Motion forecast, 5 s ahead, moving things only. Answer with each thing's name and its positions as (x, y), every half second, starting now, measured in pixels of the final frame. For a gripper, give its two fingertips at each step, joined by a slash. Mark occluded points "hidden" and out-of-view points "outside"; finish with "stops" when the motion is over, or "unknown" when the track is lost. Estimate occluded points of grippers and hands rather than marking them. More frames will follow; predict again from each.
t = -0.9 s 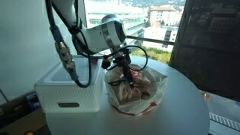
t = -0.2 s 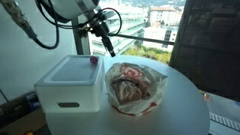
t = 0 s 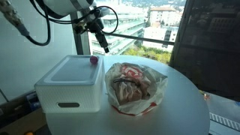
purple ball: (94, 60) (94, 60) (94, 60) (94, 60) (94, 60) (97, 58) (105, 59) (119, 76) (132, 85) (134, 86) (134, 86)
gripper: (108, 52)/(104, 47) (97, 53)/(94, 45) (96, 58)/(93, 52) (95, 60)/(91, 53) (95, 62)/(92, 57) (96, 60)/(93, 56) (104, 59)/(102, 57) (120, 80)/(119, 75) (131, 89)/(130, 84) (137, 87)/(132, 78) (123, 72)/(119, 64)

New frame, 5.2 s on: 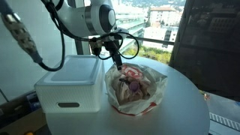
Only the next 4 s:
white and red plastic bag: (135, 89) (135, 89) (135, 89) (136, 89) (138, 88) (139, 79) (135, 74) (134, 75) (133, 77)
gripper: (120, 70)/(115, 62) (112, 72)/(105, 65) (116, 79)/(107, 73) (114, 81)/(109, 78) (116, 76)/(115, 76) (123, 54)/(123, 54) (123, 49)/(122, 49) (121, 62)/(119, 61) (107, 51)/(103, 47)

